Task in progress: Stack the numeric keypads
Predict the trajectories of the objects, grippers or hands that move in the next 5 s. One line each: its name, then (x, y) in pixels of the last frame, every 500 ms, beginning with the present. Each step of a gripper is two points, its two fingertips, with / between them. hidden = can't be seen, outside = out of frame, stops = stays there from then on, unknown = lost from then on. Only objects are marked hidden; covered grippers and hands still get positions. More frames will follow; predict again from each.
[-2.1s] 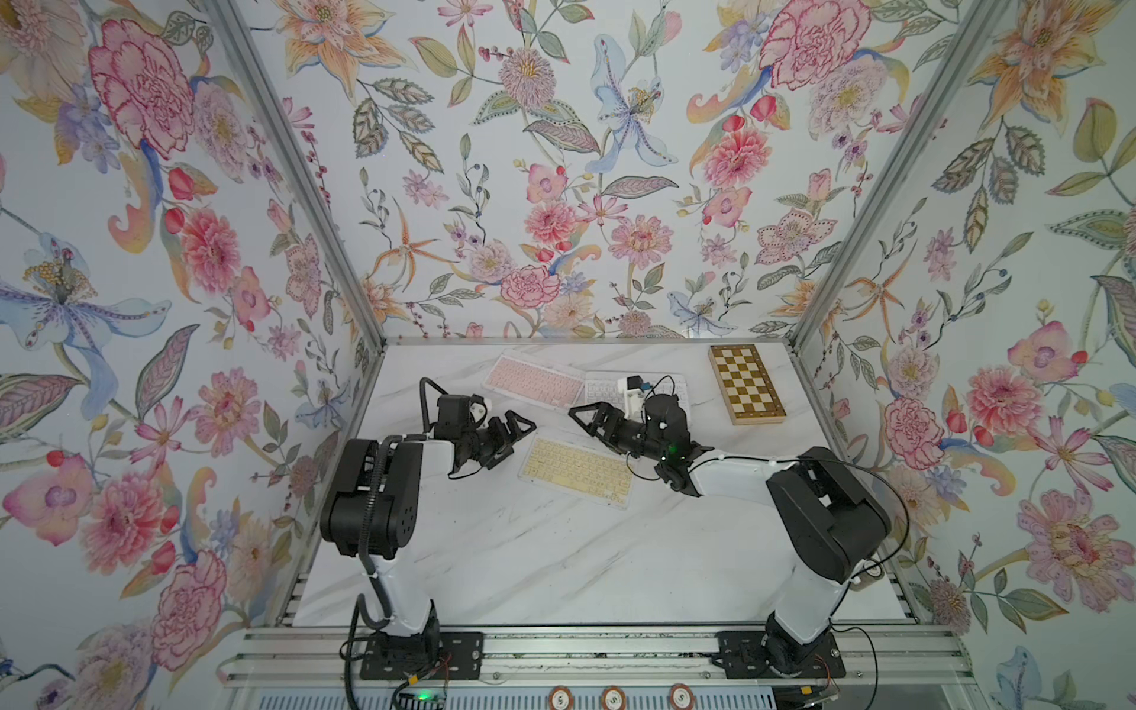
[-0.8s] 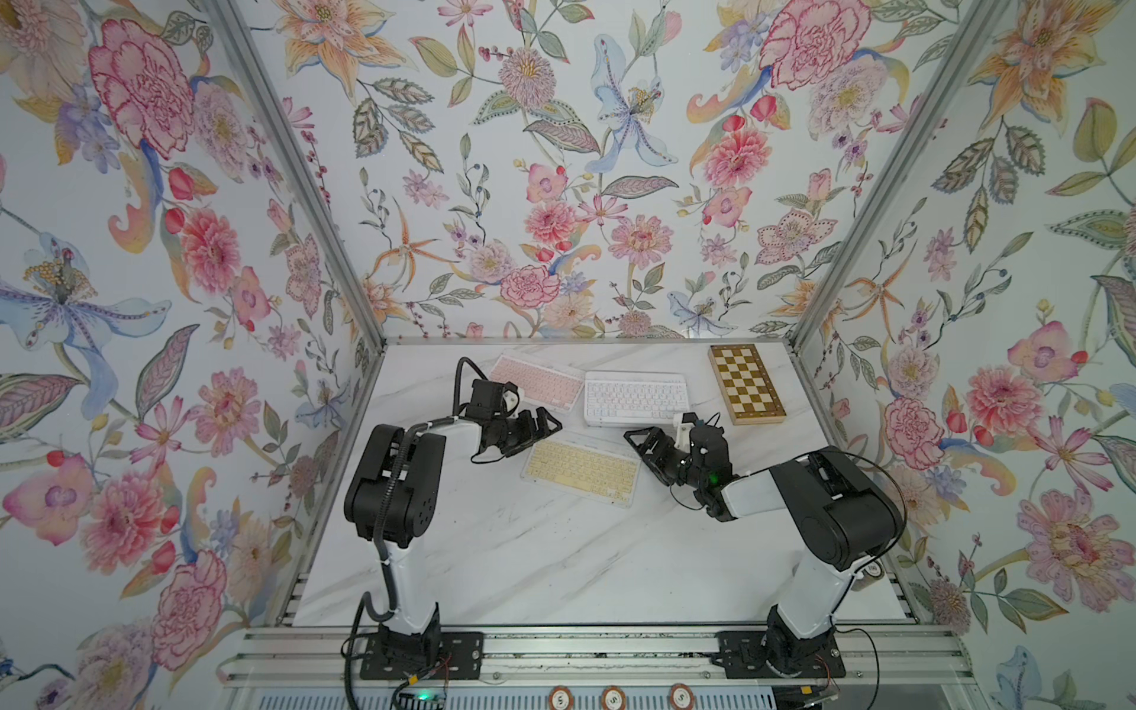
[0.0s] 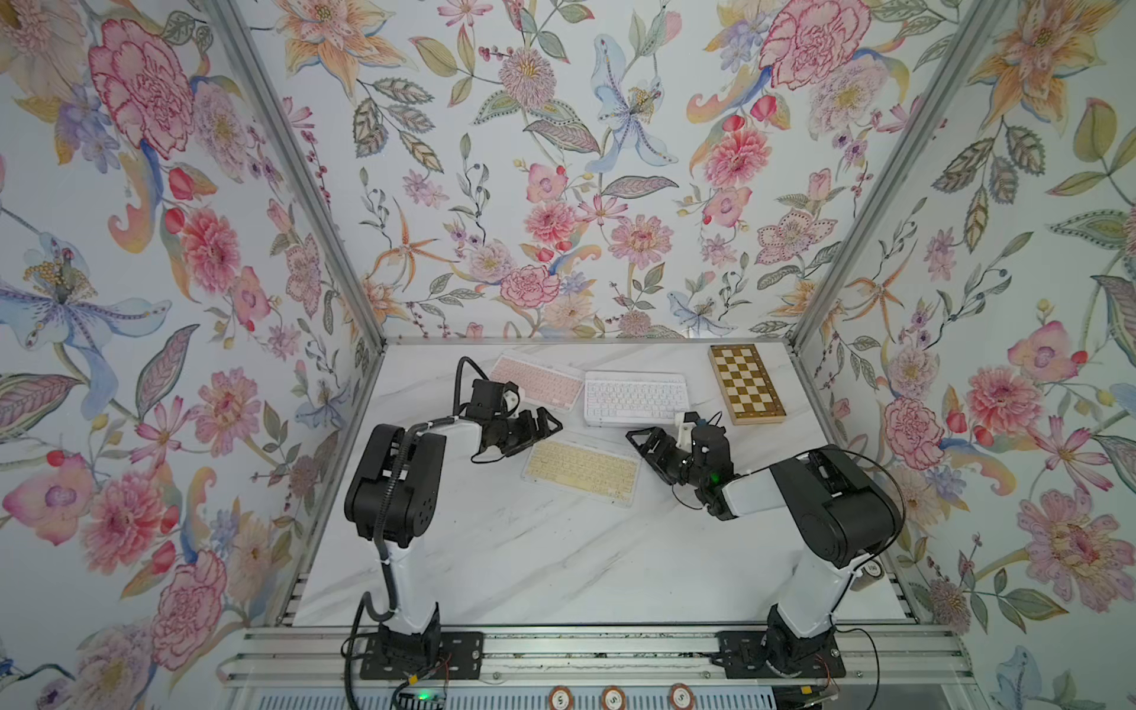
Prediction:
yellow keyboard: (584, 467) (586, 467) (582, 467) (579, 458) (573, 449) (565, 456) (563, 456) (569, 448) (612, 410) (637, 388) (636, 390)
robot's left gripper: (534, 443)/(561, 428) (534, 443)/(562, 428) (534, 442)/(562, 428) (531, 441)/(557, 427) (532, 453)/(546, 426) (540, 455)/(549, 427) (540, 455)/(550, 426) (542, 432)/(553, 404) (568, 339)/(588, 319) (586, 372)/(610, 354) (585, 378)/(609, 360)
robot's right gripper: (628, 435)/(646, 456) (628, 432)/(644, 453) (625, 432)/(641, 452) (616, 409)/(633, 426) (601, 370)/(611, 387) (575, 401)/(589, 425) (572, 405)/(583, 417) (596, 417)/(598, 419) (676, 356)/(677, 357) stops

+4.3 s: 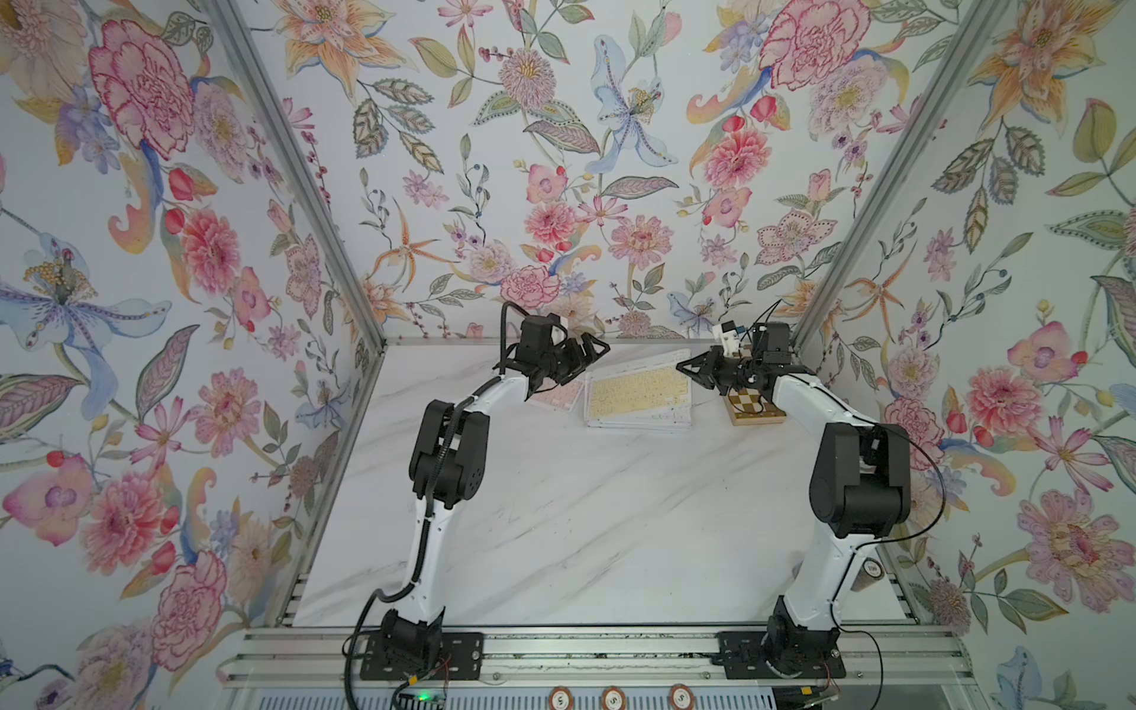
pink keyboard: (536, 382) (536, 382) (536, 382) (536, 382) (536, 382) (535, 383) (526, 393) (515, 402) (512, 406) (513, 406) (508, 418)
robot's left gripper: (584, 365)/(608, 346) (585, 376)/(609, 358) (585, 378)/(609, 360) (581, 378)/(606, 362) (518, 327)/(544, 312) (525, 369)/(554, 356) (506, 405)/(537, 392) (492, 448)/(524, 433) (449, 386)/(479, 365) (454, 409)/(482, 387) (460, 409)/(488, 388)
robot's right gripper: (678, 366)/(678, 367) (676, 360)/(677, 363) (673, 359)/(678, 368) (681, 352)/(697, 372) (664, 342)/(686, 358) (675, 331)/(697, 346) (672, 339)/(694, 354) (578, 407)/(608, 408) (514, 411)/(551, 404) (533, 415)/(570, 410) (524, 417)/(561, 414)

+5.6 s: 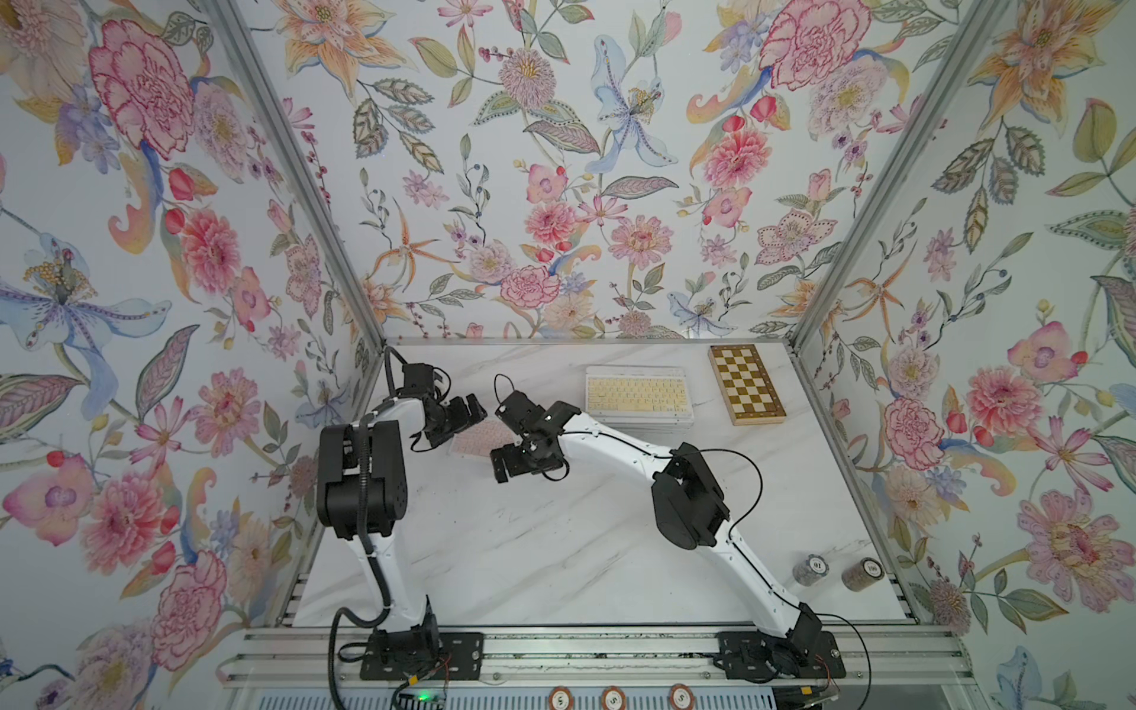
pink keyboard: (499, 440) (516, 453) (518, 456) (525, 473) (529, 481) (529, 483) (528, 484) (525, 481) (523, 478) (524, 464) (527, 442)
robot's left gripper: (455, 433)/(486, 415) (454, 429)/(487, 410) (472, 429)/(505, 414) (492, 434)/(525, 422) (498, 437)/(531, 424) (497, 442)/(530, 429) (497, 442)/(530, 430) (495, 442)/(528, 430) (490, 440)/(523, 429) (487, 438)/(519, 425) (483, 435)/(512, 415)
robot's right gripper: (496, 477)/(536, 467) (562, 444)/(598, 450) (539, 448)/(571, 458) (558, 471)/(587, 485) (582, 464)/(605, 486) (571, 470)/(590, 496) (576, 465)/(594, 491) (575, 459)/(590, 487) (574, 451)/(585, 480) (567, 436)/(585, 463) (559, 385)/(574, 407)

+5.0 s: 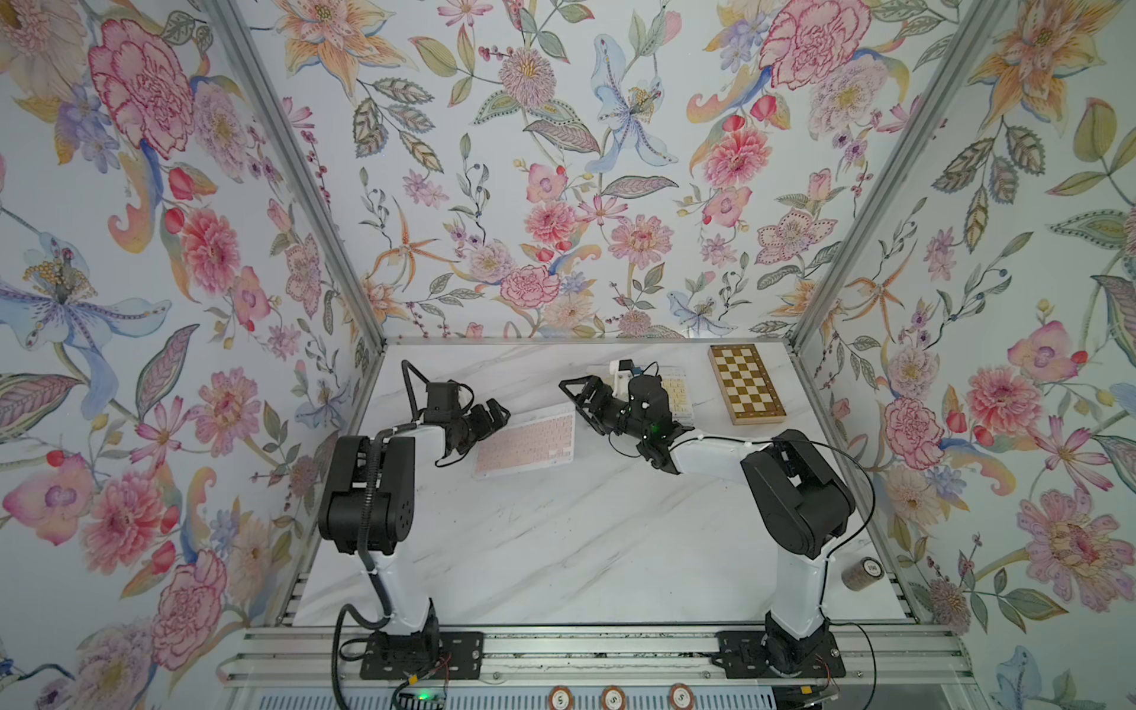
pink keyboard: (527, 442) (518, 437) (527, 467) (522, 463) (524, 463) (524, 462) (525, 457) (532, 454) stops
robot's left gripper: (483, 435)/(512, 415) (507, 423)/(521, 396) (512, 436)/(525, 408) (467, 426)/(500, 410) (480, 433)/(513, 420) stops
robot's right gripper: (559, 385)/(574, 407) (539, 361)/(546, 381) (545, 410)/(557, 434) (562, 455)/(587, 479) (563, 443)/(585, 467) (566, 434)/(583, 460) (568, 429)/(584, 456) (575, 421)/(592, 447) (577, 417)/(593, 443) stops

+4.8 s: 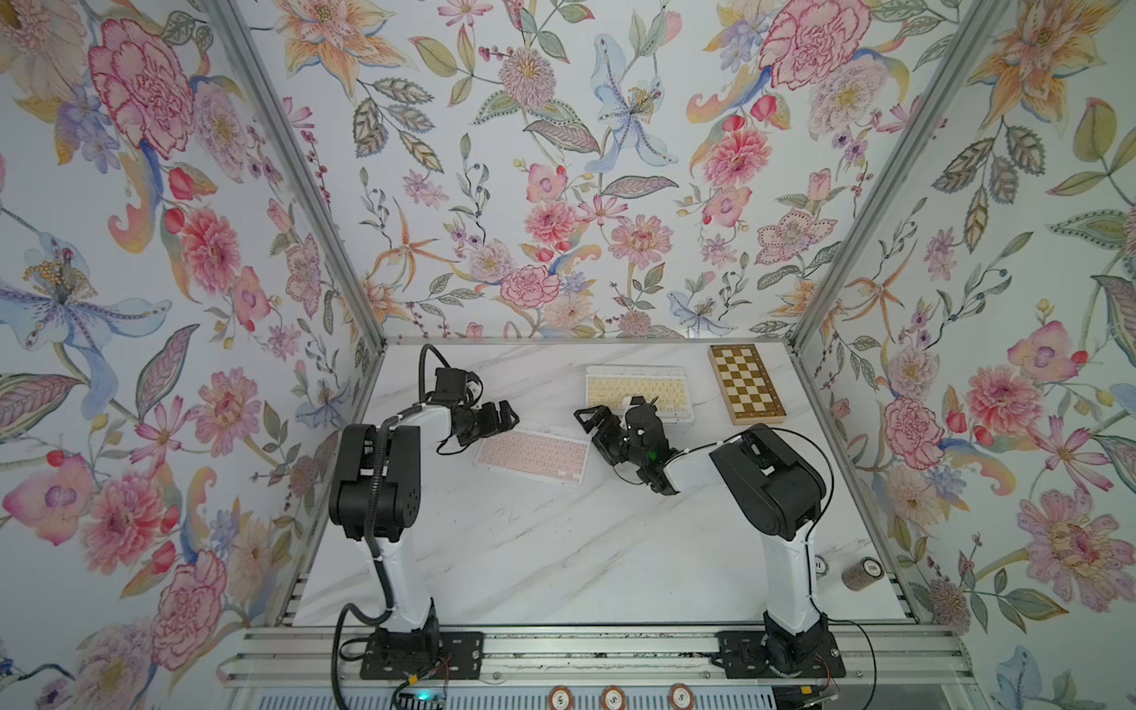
pink keyboard: (534, 453) (535, 450) (537, 447) (538, 444) (552, 444) (545, 453) (552, 456) (596, 414) (646, 375) (639, 380) (640, 381)
robot's left gripper: (486, 434)/(519, 422) (487, 434)/(519, 423) (487, 437)/(519, 425) (493, 441)/(519, 424) (525, 461)/(533, 432) (525, 457)/(532, 427) (520, 458)/(530, 428) (520, 389)/(538, 365) (554, 367)/(577, 346) (561, 374)/(585, 355) (561, 379)/(585, 360)
robot's right gripper: (576, 414)/(593, 438) (576, 413)/(592, 436) (573, 413)/(590, 435) (569, 385)/(585, 404) (548, 381)/(561, 400) (547, 398)/(562, 418) (576, 416)/(579, 418) (623, 377)/(624, 379) (673, 340)/(674, 341) (665, 347)/(665, 348) (667, 348)/(670, 356)

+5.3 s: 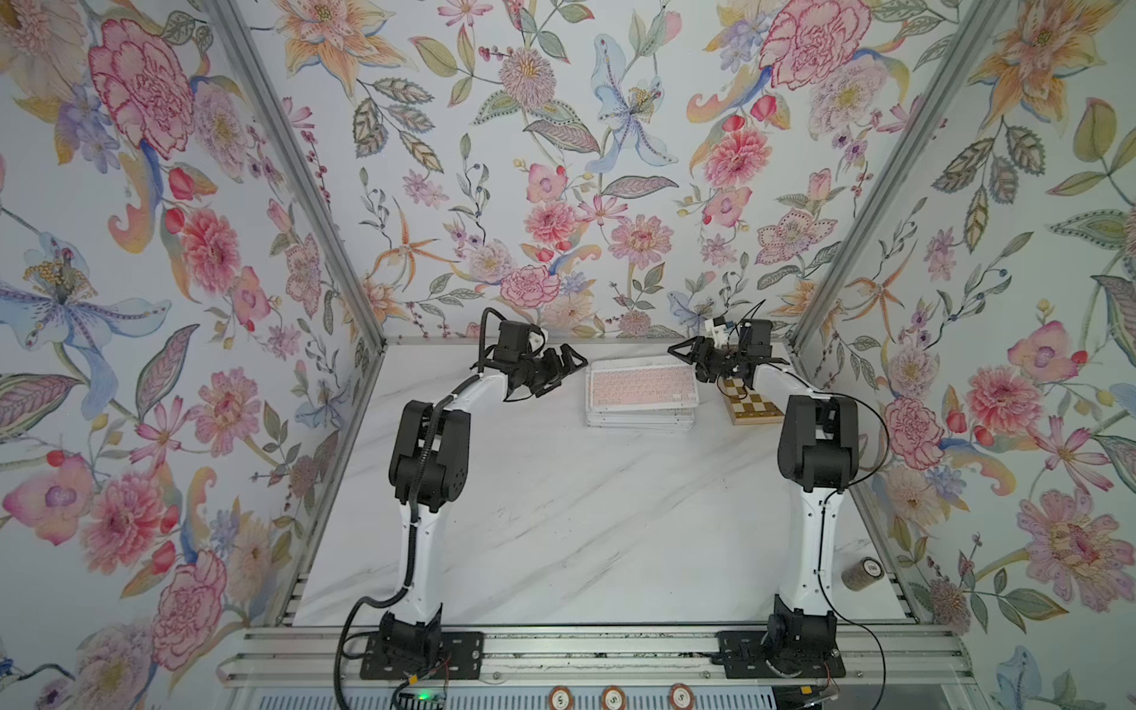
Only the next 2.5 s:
robot's left gripper: (562, 380)/(586, 362) (561, 388)/(586, 371) (543, 383)/(574, 372) (420, 406)/(466, 397) (384, 443)/(429, 430) (400, 441)/(448, 435)
robot's right gripper: (669, 349)/(677, 362) (663, 343)/(681, 358) (678, 338)/(703, 352) (725, 387)/(768, 400) (746, 428)/(794, 439) (739, 439)/(785, 447)

